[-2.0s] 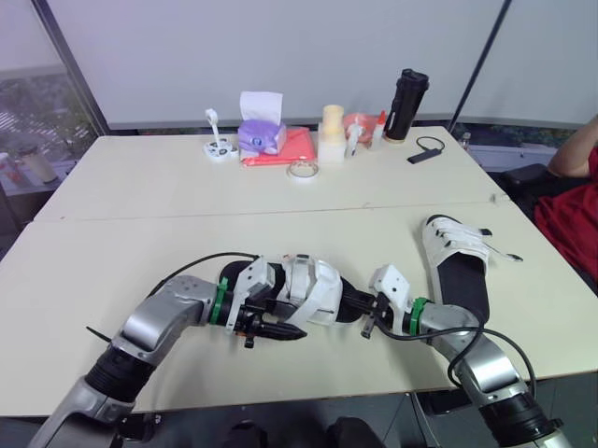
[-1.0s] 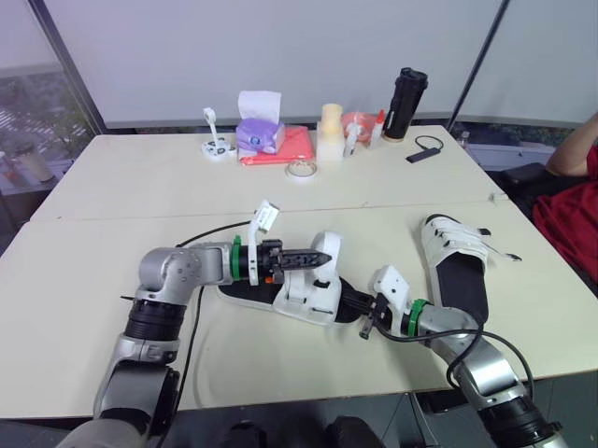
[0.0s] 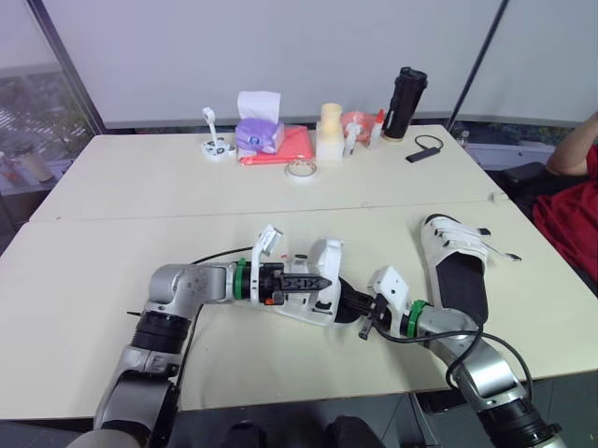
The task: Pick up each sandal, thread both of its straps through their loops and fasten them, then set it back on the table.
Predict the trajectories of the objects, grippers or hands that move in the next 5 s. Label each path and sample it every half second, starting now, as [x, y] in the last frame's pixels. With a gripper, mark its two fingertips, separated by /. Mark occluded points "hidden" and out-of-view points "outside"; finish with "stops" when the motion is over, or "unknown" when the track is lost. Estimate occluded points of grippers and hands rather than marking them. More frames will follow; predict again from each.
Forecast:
left gripper: [332, 282]/[330, 284] [333, 285]/[330, 286] [331, 292]/[328, 292] [328, 300]/[325, 298] [322, 308]/[319, 303] [325, 307]/[322, 301] [332, 288]/[329, 286] [336, 281]/[333, 280] [336, 291]/[333, 289] [336, 299]/[333, 297] [332, 303]/[329, 300]

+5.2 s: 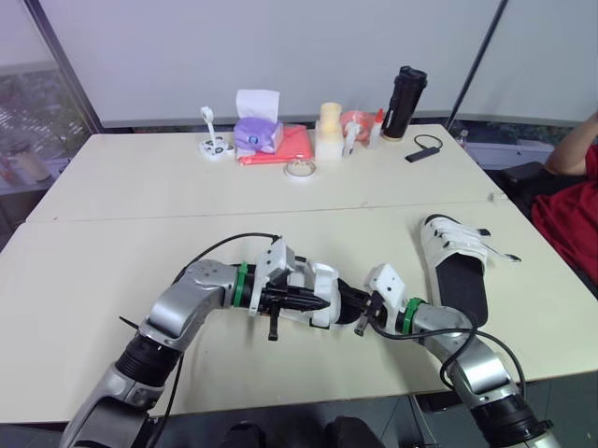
left gripper: [331, 304]/[328, 301] [332, 296]/[329, 292] [329, 318]/[322, 283] [327, 334]/[318, 292] [324, 346]/[315, 306] [323, 349]/[314, 313] [328, 316]/[322, 294] [334, 283]/[329, 275] [337, 255]/[334, 258] [337, 240]/[331, 239] [337, 268]/[334, 247]

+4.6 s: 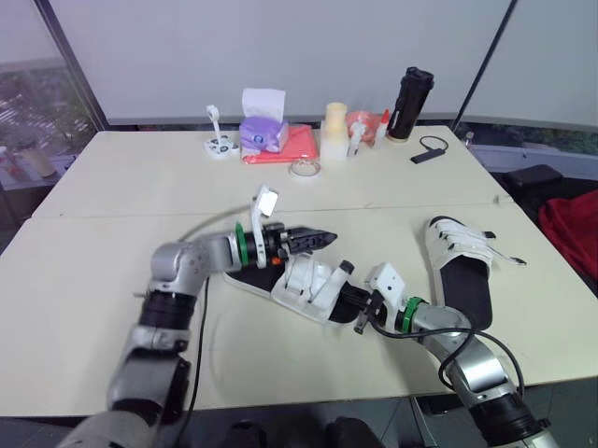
white and black sandal: [294, 284] [292, 285] [292, 285] [292, 285] [292, 285] [293, 285] [292, 285] [292, 285] [299, 283] [305, 281] [310, 279]
left gripper: [337, 236]/[330, 235] [337, 276]/[335, 250] [347, 264]/[346, 252] [347, 251]/[345, 247] [340, 243]/[338, 240] [331, 251]/[329, 248] [332, 230]/[315, 214] [268, 252]/[261, 249] [283, 302]/[275, 296] [295, 293]/[286, 281] [306, 283]/[297, 267]
right gripper: [325, 290]/[326, 286] [323, 289]/[324, 285] [323, 289]/[324, 285] [324, 289]/[325, 285] [324, 289]/[325, 285] [324, 289]/[325, 285] [325, 288]/[326, 284] [373, 268]/[375, 265] [367, 290]/[369, 287] [362, 296]/[364, 292] [357, 302]/[359, 298]

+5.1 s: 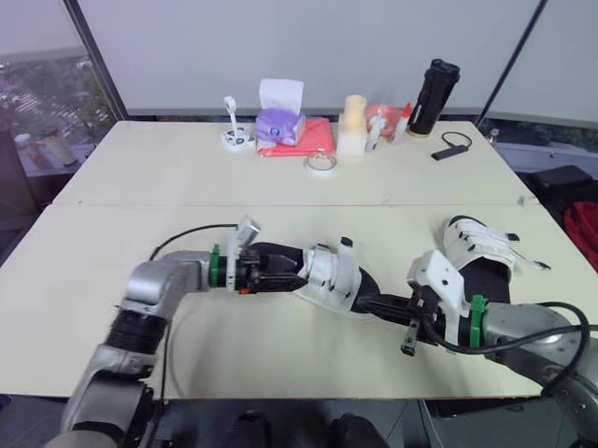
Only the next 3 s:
white and black sandal: [311, 279] [314, 280] [318, 278] [312, 226] [301, 201] [293, 214] [284, 227]
left gripper: [308, 281]/[299, 264] [332, 290]/[318, 273] [348, 282]/[334, 274] [344, 215]/[333, 216] [334, 180]/[324, 183] [324, 187]/[315, 190] [315, 194]/[306, 197]
right gripper: [356, 303]/[358, 299] [357, 299]/[359, 295] [357, 298]/[359, 294] [363, 290]/[365, 286] [366, 284]/[368, 280] stops

